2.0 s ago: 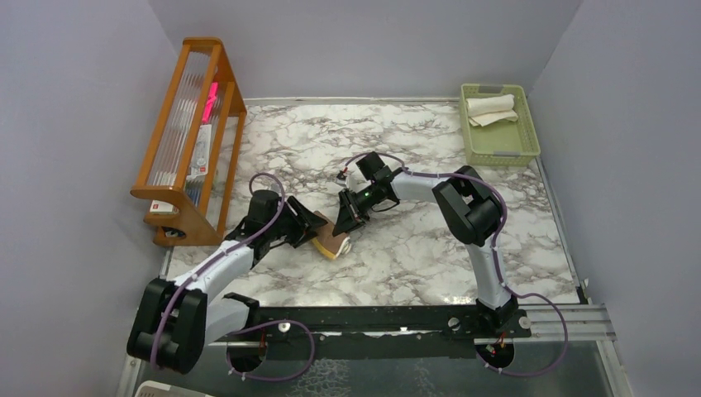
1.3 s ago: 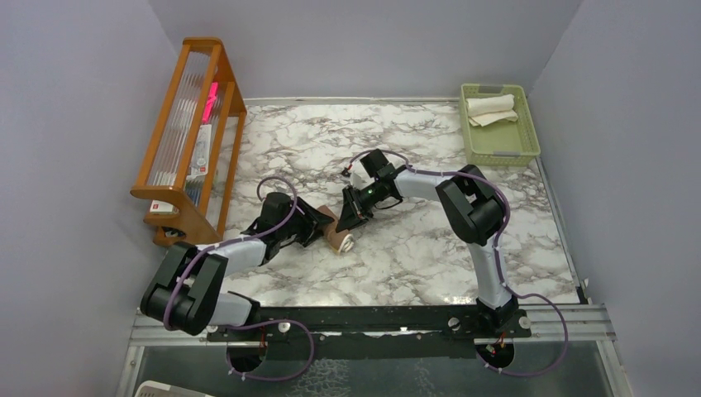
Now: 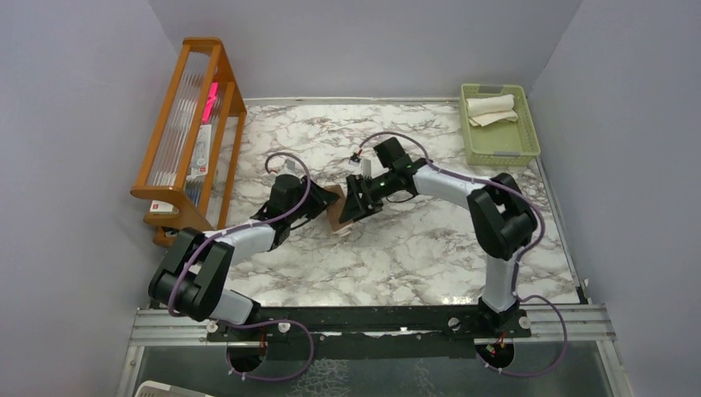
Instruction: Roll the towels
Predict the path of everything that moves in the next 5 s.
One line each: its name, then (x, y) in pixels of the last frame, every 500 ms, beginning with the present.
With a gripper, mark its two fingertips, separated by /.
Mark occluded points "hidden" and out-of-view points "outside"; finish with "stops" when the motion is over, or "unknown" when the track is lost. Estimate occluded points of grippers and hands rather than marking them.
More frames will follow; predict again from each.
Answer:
brown and yellow towel: (338, 208) (348, 175) (355, 173) (355, 175) (354, 167) (346, 159) (359, 152) (452, 134) (506, 123) (500, 124) (497, 124)
robot's left gripper: (332, 200)/(337, 195) (342, 165)/(347, 164) (356, 164)/(357, 167) (358, 168)/(359, 171) (350, 154)/(354, 156) (331, 149)/(338, 150) (295, 122)/(320, 116) (271, 129)/(296, 121) (277, 142)/(301, 135) (281, 149)/(305, 142) (282, 154)/(306, 146)
robot's right gripper: (341, 220)/(353, 219) (375, 181)/(379, 171) (382, 178)/(379, 162) (367, 196)/(355, 176) (356, 182)/(350, 169) (335, 169)/(336, 163) (355, 153)/(356, 152) (470, 104)/(472, 107) (508, 128)/(509, 132) (505, 122)/(506, 125) (498, 122)/(499, 125)

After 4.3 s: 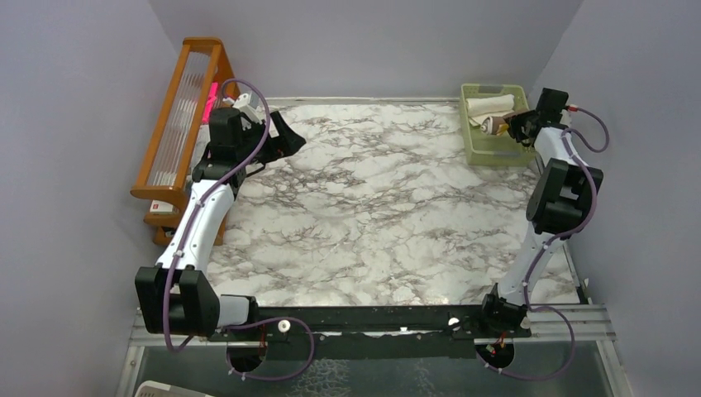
brown and yellow towel: (502, 124) (498, 124) (495, 124) (491, 124) (491, 127) (491, 130) (490, 127) (489, 124) stops
robot's left gripper: (280, 146)/(303, 140) (281, 152)/(306, 145) (281, 153)/(306, 144) (281, 155)/(306, 147) (279, 158)/(305, 151) (279, 165)/(305, 158) (280, 168)/(306, 161) stops
robot's right gripper: (506, 123)/(507, 127) (501, 127)/(502, 130) (492, 113)/(493, 119) (487, 114)/(492, 134) (489, 119)/(495, 140) (494, 136)/(494, 137) (489, 143)/(490, 145) (486, 134)/(487, 135) (479, 131)/(479, 132) (488, 127)/(488, 128) (493, 136)/(494, 137)

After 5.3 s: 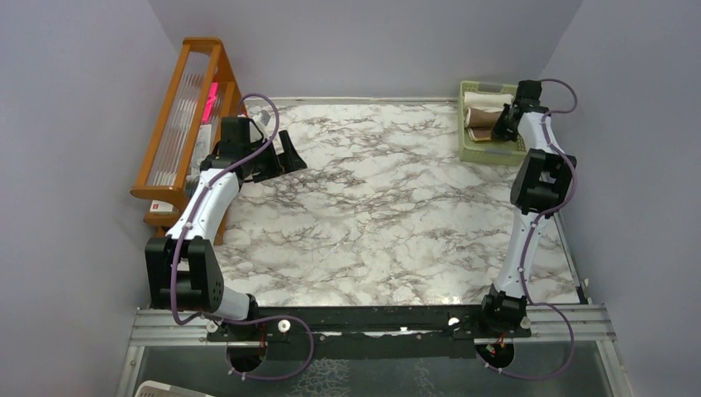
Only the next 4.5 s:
robot's left gripper: (280, 173)/(305, 165) (281, 176)/(306, 167) (281, 176)/(306, 168) (280, 176)/(306, 168) (280, 178)/(305, 170) (280, 176)/(306, 168) (281, 177)/(306, 168) (280, 177)/(305, 169) (268, 156)/(297, 152) (253, 155)/(285, 158)
robot's right gripper: (491, 138)/(492, 139) (480, 136)/(481, 136) (479, 125)/(480, 126) (475, 125)/(476, 125) (478, 137)/(479, 137) (478, 141)/(479, 142) (478, 135)/(479, 135) (467, 134)/(478, 136) (464, 111)/(489, 117) (428, 156)/(452, 162)

